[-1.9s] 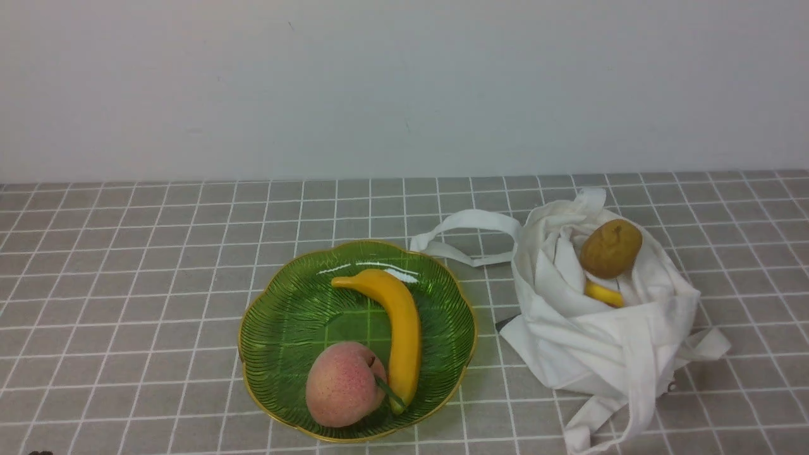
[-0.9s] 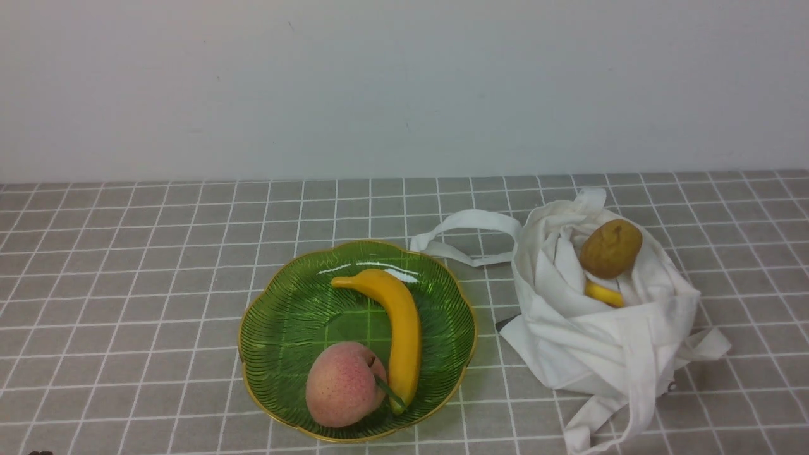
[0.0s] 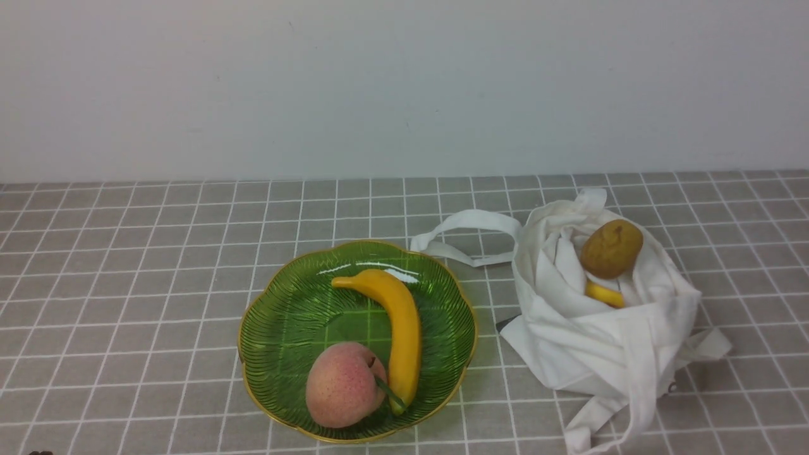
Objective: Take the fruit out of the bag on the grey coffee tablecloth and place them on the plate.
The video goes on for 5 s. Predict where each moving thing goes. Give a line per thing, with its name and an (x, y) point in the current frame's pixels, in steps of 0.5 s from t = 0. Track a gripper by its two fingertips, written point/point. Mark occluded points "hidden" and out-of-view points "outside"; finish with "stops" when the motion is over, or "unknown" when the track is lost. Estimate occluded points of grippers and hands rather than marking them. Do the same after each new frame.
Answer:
brown kiwi: (611, 249) (611, 249) (611, 249) (611, 249) (614, 250) (635, 225) (624, 243) (614, 257) (605, 267) (607, 236) (489, 234)
robot's right gripper: outside (781, 214)/(781, 214) (652, 202)/(653, 202) (609, 216)/(658, 215) (586, 245)/(642, 247) (612, 198)/(665, 198) (606, 213)/(658, 212) (582, 256)/(634, 256) (556, 270)/(612, 262) (579, 230)/(619, 225) (433, 224)/(470, 221)

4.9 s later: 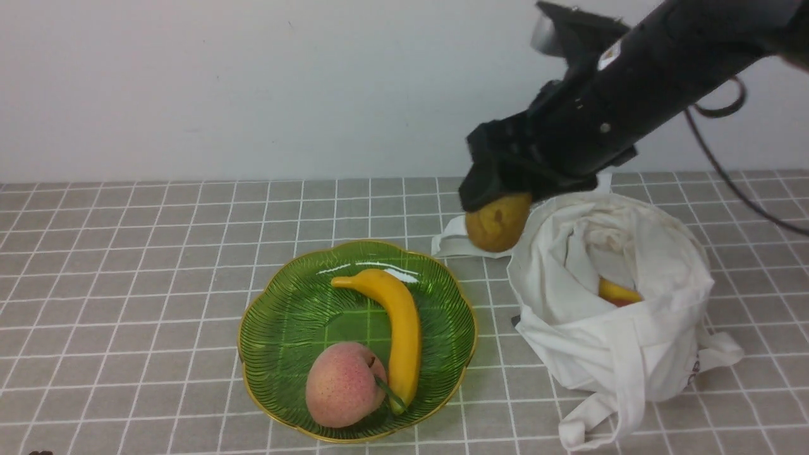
brown kiwi: (498, 219) (453, 297) (434, 329) stops
robot's right gripper: (478, 196)/(516, 194) (414, 307)/(449, 294) (414, 304)/(463, 283) (535, 51)/(535, 51) outside outside outside outside outside outside outside

